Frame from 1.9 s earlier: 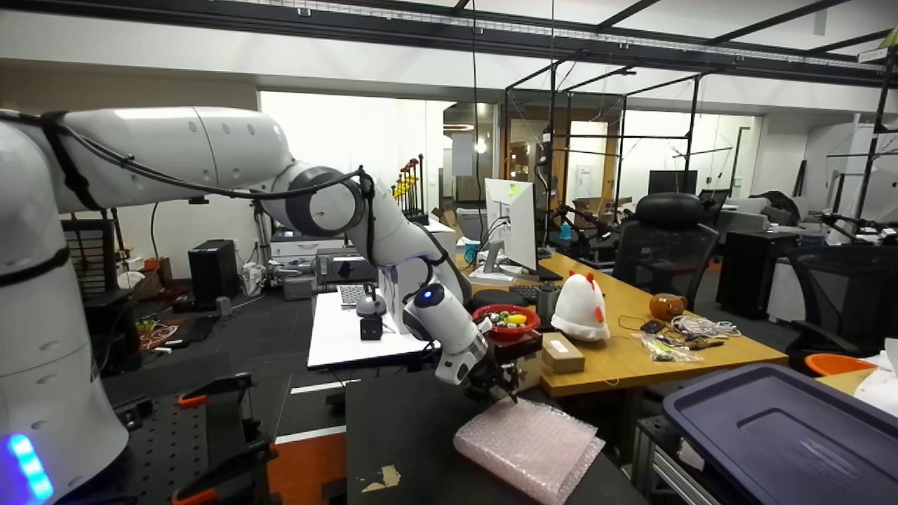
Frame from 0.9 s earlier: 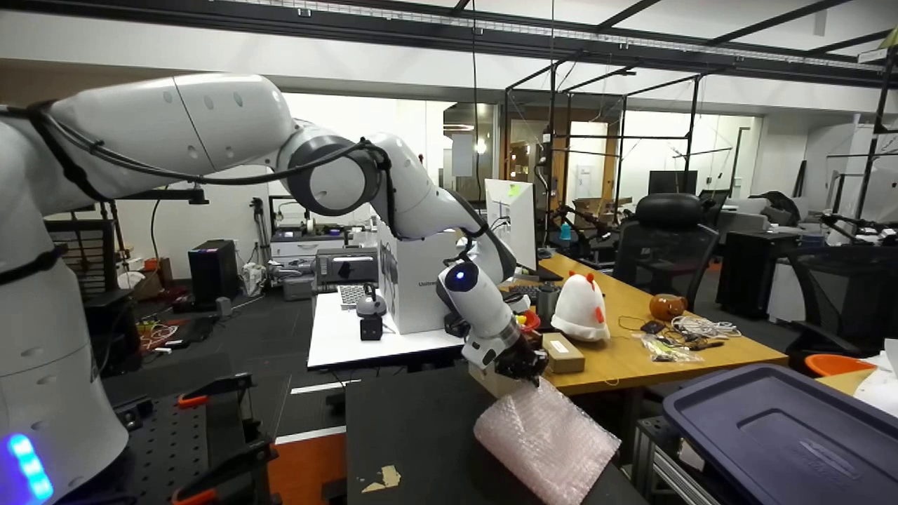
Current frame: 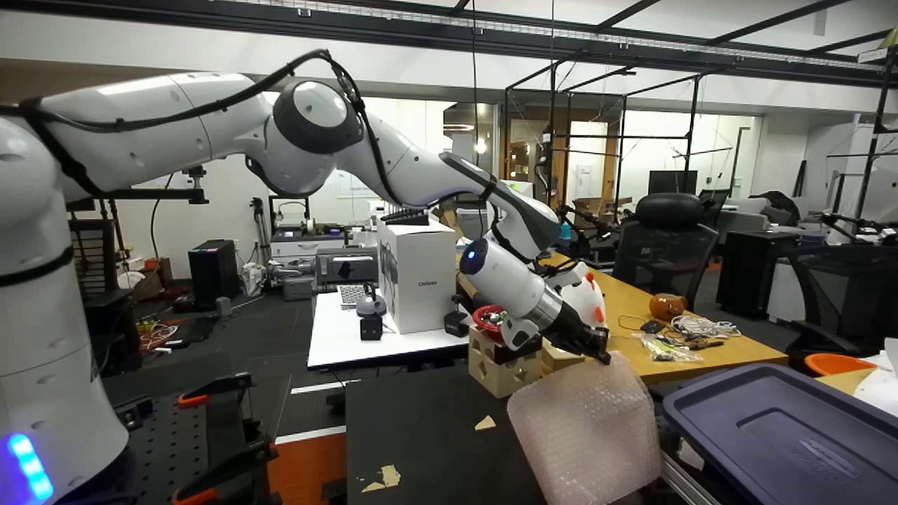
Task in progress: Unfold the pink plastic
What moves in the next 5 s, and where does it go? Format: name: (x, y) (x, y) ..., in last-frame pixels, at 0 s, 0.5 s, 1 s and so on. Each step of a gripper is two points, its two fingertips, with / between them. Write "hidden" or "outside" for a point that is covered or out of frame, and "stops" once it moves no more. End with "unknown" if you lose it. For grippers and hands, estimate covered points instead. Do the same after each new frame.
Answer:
pink bubble wrap: (585, 433) (576, 422) (507, 433) (497, 425) (515, 366) (513, 386) (511, 406) (503, 432) (521, 447) (522, 442) (509, 404)
gripper: (605, 362)/(605, 362) (578, 343)/(579, 343) (518, 361)/(518, 361) (513, 355)/(513, 355) (519, 276)/(520, 276) (523, 274)/(524, 274) (520, 318)/(521, 318) (514, 356)/(515, 356) (539, 368)/(540, 368) (539, 361)/(540, 361) (519, 322)/(519, 322)

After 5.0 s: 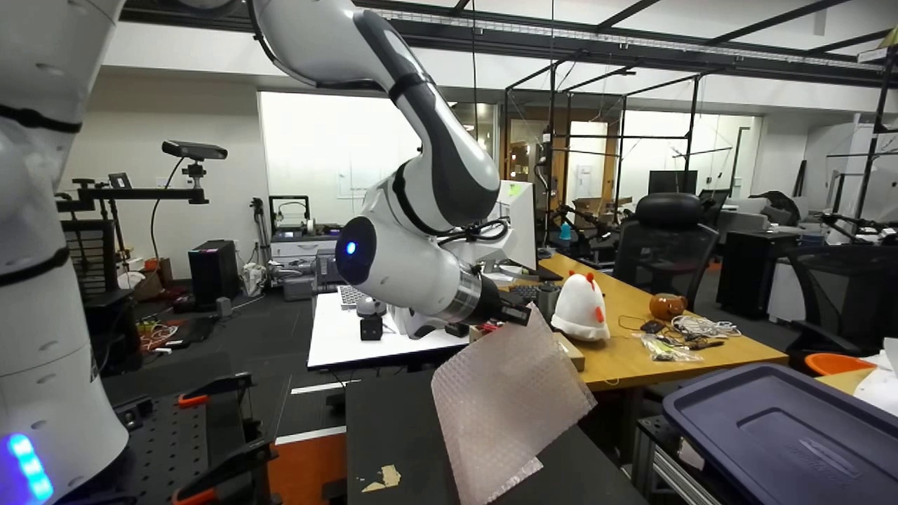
pink bubble wrap: (509, 404) (513, 401) (516, 423) (522, 471) (505, 491) stops
gripper: (519, 322)/(519, 322) (524, 315)/(524, 316) (535, 341)/(536, 341) (557, 388)/(565, 398) (562, 389)/(593, 440) (525, 348)/(561, 387) (473, 336)/(509, 353) (470, 362)/(514, 366) (480, 379)/(528, 367) (492, 377)/(531, 357) (517, 345)/(536, 326)

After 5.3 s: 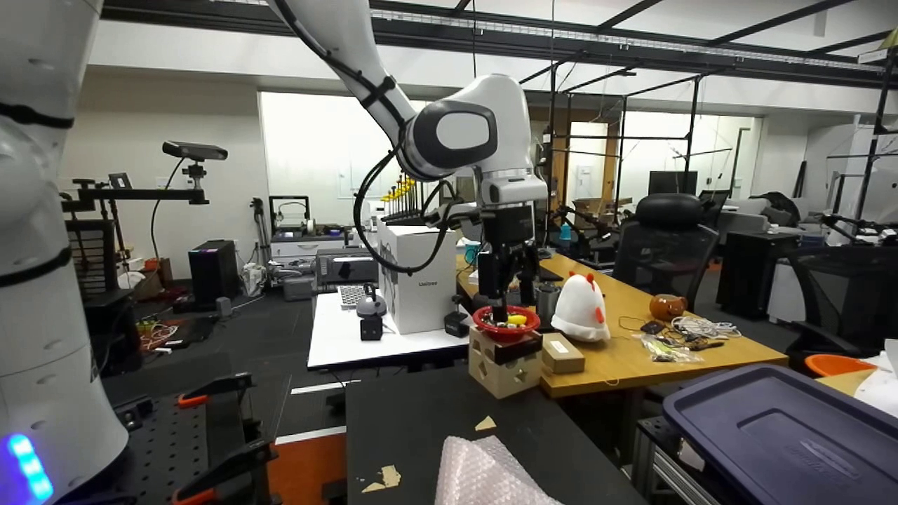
gripper: (504, 320)/(528, 303) (505, 329)/(527, 312) (534, 348)/(541, 332) (574, 367)/(558, 352) (585, 376)/(562, 360) (575, 399)/(555, 376) (549, 420)/(538, 393) (521, 441)/(524, 415) (500, 441)/(517, 422) (492, 445)/(519, 434) (485, 462)/(517, 457)

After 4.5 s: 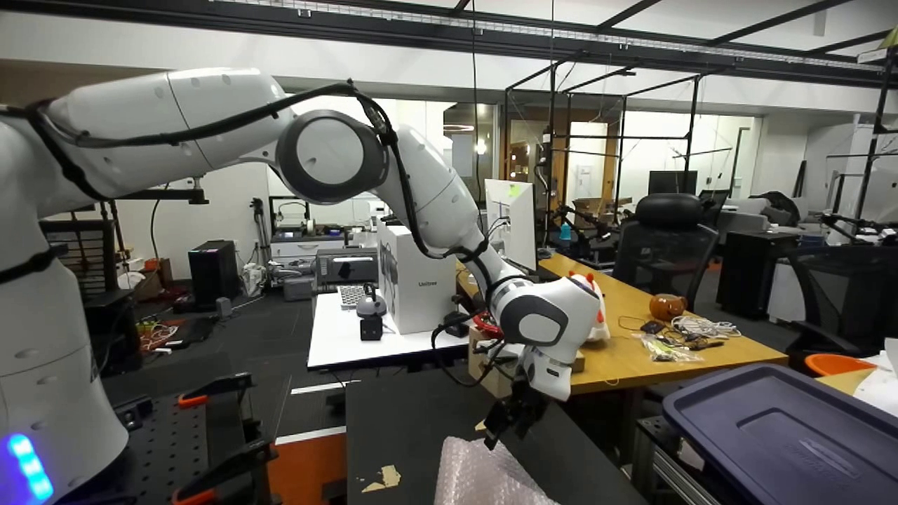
pink bubble wrap: (502, 494) (502, 494) (502, 494) (502, 494) (502, 494) (496, 496) (491, 498) (524, 488) (571, 474) (612, 449) (656, 387)
gripper: (491, 446)/(518, 436) (485, 462)/(517, 457) (496, 464)/(529, 458) (499, 466)/(532, 459) (498, 466)/(531, 459) (490, 469)/(523, 464) (493, 482)/(510, 480) (509, 477)/(511, 477) (534, 448)/(535, 446) (572, 402)/(572, 400) (597, 324)/(597, 322)

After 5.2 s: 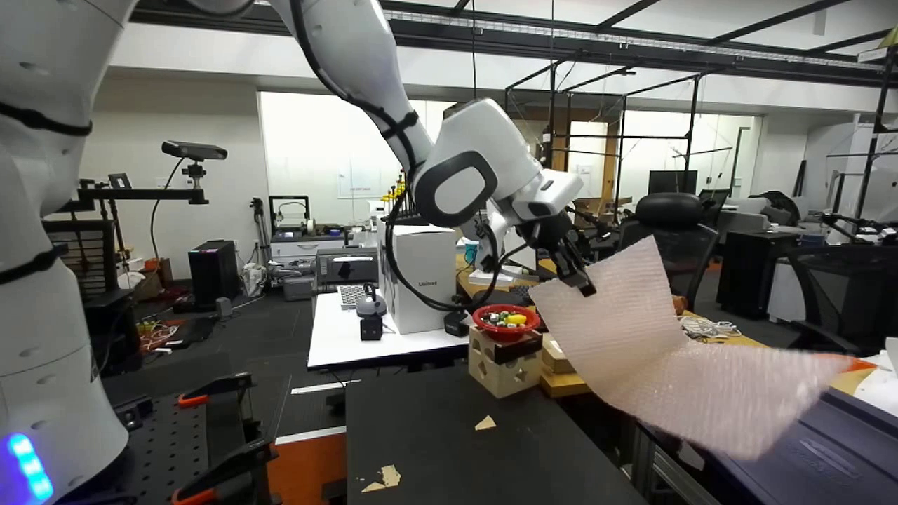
pink bubble wrap: (675, 356) (661, 361) (623, 369) (541, 375) (505, 373) (484, 396) (463, 418) (464, 437) (475, 454) (474, 452) (469, 446)
gripper: (592, 291)/(591, 290) (572, 233)/(571, 231) (562, 245)/(562, 244) (509, 248)/(509, 247) (496, 238)/(496, 238) (481, 273)/(480, 273) (459, 321)/(458, 321) (479, 364)/(478, 364) (504, 405)/(503, 405) (490, 396)/(489, 396) (467, 368)/(465, 367)

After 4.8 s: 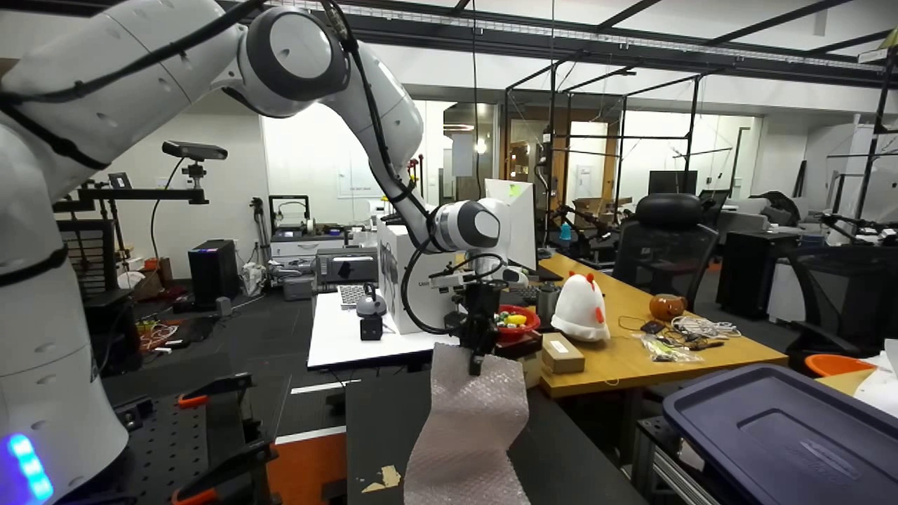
pink bubble wrap: (470, 442) (467, 452) (463, 462) (462, 466) (462, 466) (463, 466) (468, 467) (481, 469) (498, 470) stops
gripper: (475, 374)/(474, 374) (460, 364)/(449, 358) (468, 353)/(446, 335) (501, 385)/(484, 363) (496, 443)/(495, 415) (477, 497)/(497, 467) outside outside outside outside outside

